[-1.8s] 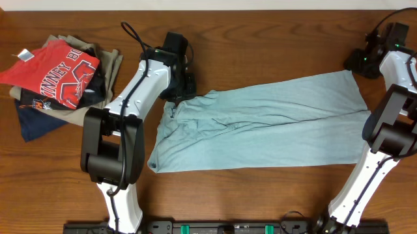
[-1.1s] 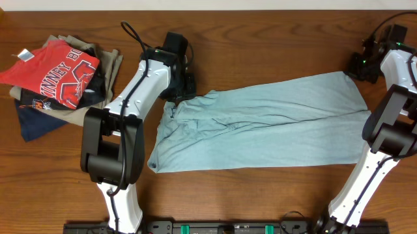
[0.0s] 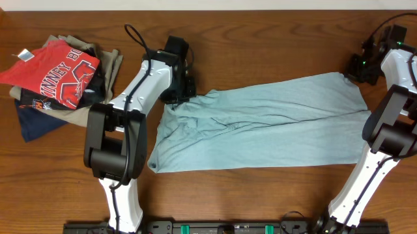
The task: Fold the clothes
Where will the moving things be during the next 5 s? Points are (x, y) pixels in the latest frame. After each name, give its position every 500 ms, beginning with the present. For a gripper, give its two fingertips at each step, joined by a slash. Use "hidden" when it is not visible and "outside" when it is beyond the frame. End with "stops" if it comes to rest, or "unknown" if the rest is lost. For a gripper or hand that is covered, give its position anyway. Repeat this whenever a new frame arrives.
light blue shirt: (264, 127) (262, 130) (259, 133) (258, 136) (259, 140) (259, 142) stops
robot's left gripper: (187, 97)/(188, 97) (182, 75)/(183, 75) (179, 88)/(180, 88) (185, 112)/(185, 112) (183, 126)/(184, 126) (179, 142)/(188, 142) (177, 126)/(195, 126) (184, 125)/(189, 125) (185, 142)/(186, 142) (183, 137)/(183, 137) (158, 135)/(171, 134)
robot's right gripper: (346, 77)/(346, 77) (365, 70)/(365, 70) (368, 86)/(368, 86) (381, 108)/(381, 108) (382, 134)/(382, 134) (378, 142)/(384, 145) (370, 131)/(377, 135) (363, 133)/(368, 137) stops

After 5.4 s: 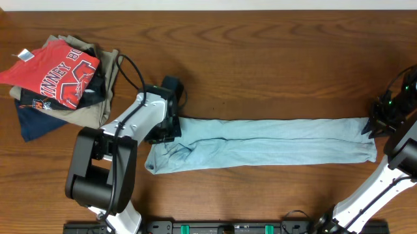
light blue shirt: (259, 143) (256, 144) (254, 145) (254, 145) (249, 145) (244, 147) (242, 147) (242, 146) (245, 132) (246, 122) (247, 123)
robot's left gripper: (163, 140)/(166, 140) (158, 150)/(159, 149) (152, 143)/(163, 138) (154, 118)/(166, 113) (149, 127)/(149, 127) (135, 139)/(144, 134) (127, 136)/(144, 124) (140, 153)/(158, 140) (153, 113)/(156, 111) (148, 110)/(159, 102) (148, 130)/(160, 123)
robot's right gripper: (363, 134)/(369, 137) (363, 134)/(369, 137) (363, 134)/(369, 137) (363, 134)/(369, 137) (363, 134)/(369, 137) (363, 133)/(369, 137) (354, 126)/(366, 133) (344, 124)/(344, 124) (343, 96)/(343, 96) (342, 88)/(342, 88) (345, 93)/(345, 93)

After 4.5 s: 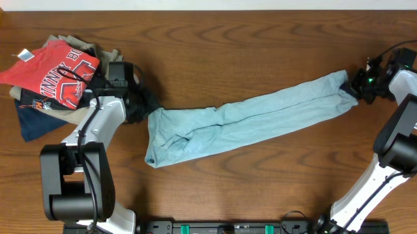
light blue shirt: (246, 122) (247, 123) (248, 120) (238, 101) (238, 101) (238, 101) (238, 101) (240, 101) (243, 102) stops
robot's left gripper: (148, 110)/(159, 102) (148, 130)/(160, 123) (154, 118)/(155, 118) (130, 95)/(152, 85) (149, 113)/(168, 99) (170, 104)/(170, 104) (166, 81)/(167, 81) (145, 97)/(156, 93) (138, 90)/(152, 85) (158, 89)/(164, 87) (161, 102)/(169, 98)
robot's right gripper: (342, 88)/(342, 88) (345, 93)/(345, 93) (345, 94)/(345, 94) (341, 100)/(341, 100) (341, 100)/(341, 100) (341, 101)/(341, 101) (341, 101)/(341, 101) (341, 102)/(341, 102) (350, 107)/(350, 107) stops

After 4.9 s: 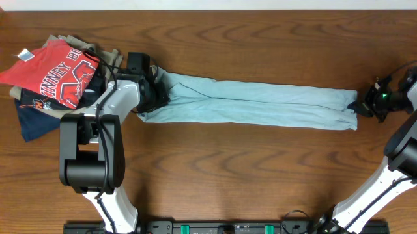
light blue shirt: (244, 102) (246, 103) (254, 104) (254, 104) (243, 104) (239, 104) stops
robot's left gripper: (161, 101)/(167, 99) (150, 89)/(172, 81) (150, 95)/(171, 87) (150, 95)/(171, 88) (150, 95)/(171, 88) (150, 96)/(171, 88) (150, 96)/(171, 88) (149, 96)/(171, 88) stops
robot's right gripper: (350, 108)/(350, 108) (350, 108)/(350, 108) (366, 110)/(366, 110) (346, 95)/(346, 95) (289, 89)/(289, 89) (272, 92)/(272, 92) (260, 93)/(270, 92) (273, 94)/(282, 93) (268, 111)/(277, 110) (249, 111)/(256, 111) (256, 97)/(267, 95)

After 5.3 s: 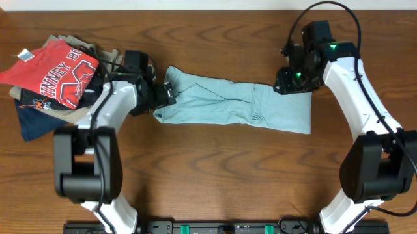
light blue shirt: (236, 104) (236, 104) (237, 104) (223, 103) (208, 103) (221, 103) (222, 103) (221, 103) (221, 103) (230, 103) (239, 103)
robot's left gripper: (148, 105)/(174, 98) (154, 95)/(178, 90) (177, 96)/(179, 96) (131, 95)/(132, 95) (183, 84)/(183, 84) (237, 92)/(238, 93) (237, 95)/(258, 101) (199, 67)/(220, 66) (171, 76)/(190, 70) (180, 90)/(199, 84) (188, 89)/(212, 84)
robot's right gripper: (275, 89)/(287, 88) (277, 90)/(289, 90) (277, 89)/(289, 89) (303, 90)/(315, 91) (317, 91)/(330, 93) (317, 93)/(329, 95) (317, 94)/(329, 96) (295, 90)/(310, 91) (232, 109)/(242, 105) (256, 115)/(257, 115) (276, 109)/(280, 108)

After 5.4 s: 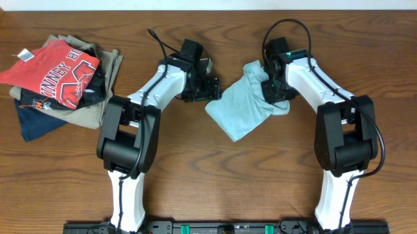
light blue shirt: (246, 103) (249, 102) (249, 102) (249, 103) (233, 90) (199, 64) (154, 65) (108, 65) (63, 66) (52, 66) (42, 65)
robot's left gripper: (205, 98)/(222, 97) (206, 135)/(219, 135) (192, 80)/(216, 78) (218, 78)/(238, 77) (246, 93)/(247, 93) (188, 44)/(189, 44) (60, 29)/(61, 28) (8, 63)/(29, 41) (33, 68)/(57, 48) (103, 78)/(131, 68) (111, 112)/(141, 103)
robot's right gripper: (270, 98)/(280, 96) (266, 83)/(276, 80) (267, 64)/(297, 56) (273, 70)/(305, 62) (276, 72)/(307, 64) (291, 69)/(322, 64) (299, 67)/(331, 64) (300, 67)/(333, 64) (293, 55)/(324, 53) (302, 64)/(331, 68) (300, 98)/(330, 105)

